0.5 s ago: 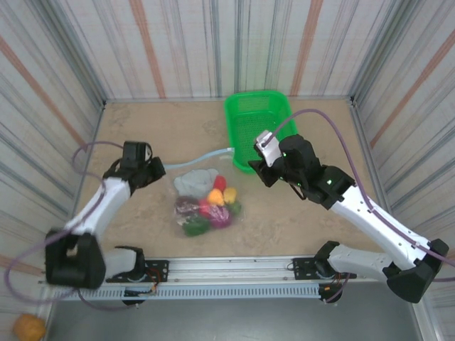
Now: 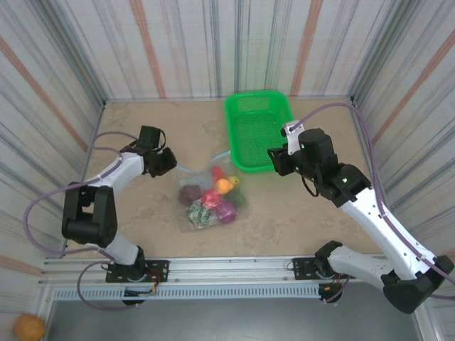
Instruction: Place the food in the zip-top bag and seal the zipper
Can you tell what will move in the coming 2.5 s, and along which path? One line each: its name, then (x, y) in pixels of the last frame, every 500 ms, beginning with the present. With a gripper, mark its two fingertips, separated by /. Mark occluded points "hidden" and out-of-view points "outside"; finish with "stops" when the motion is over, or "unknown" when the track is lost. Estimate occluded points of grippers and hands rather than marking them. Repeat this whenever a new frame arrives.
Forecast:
robot's left gripper: (170, 167)/(175, 164) (148, 155)/(171, 149) (130, 171)/(153, 166) (141, 160)/(164, 161) stops
robot's right gripper: (270, 152)/(283, 147) (297, 162)/(324, 161) (308, 169)/(331, 171) (302, 160)/(325, 162) (303, 156)/(326, 158) (303, 156)/(326, 158)

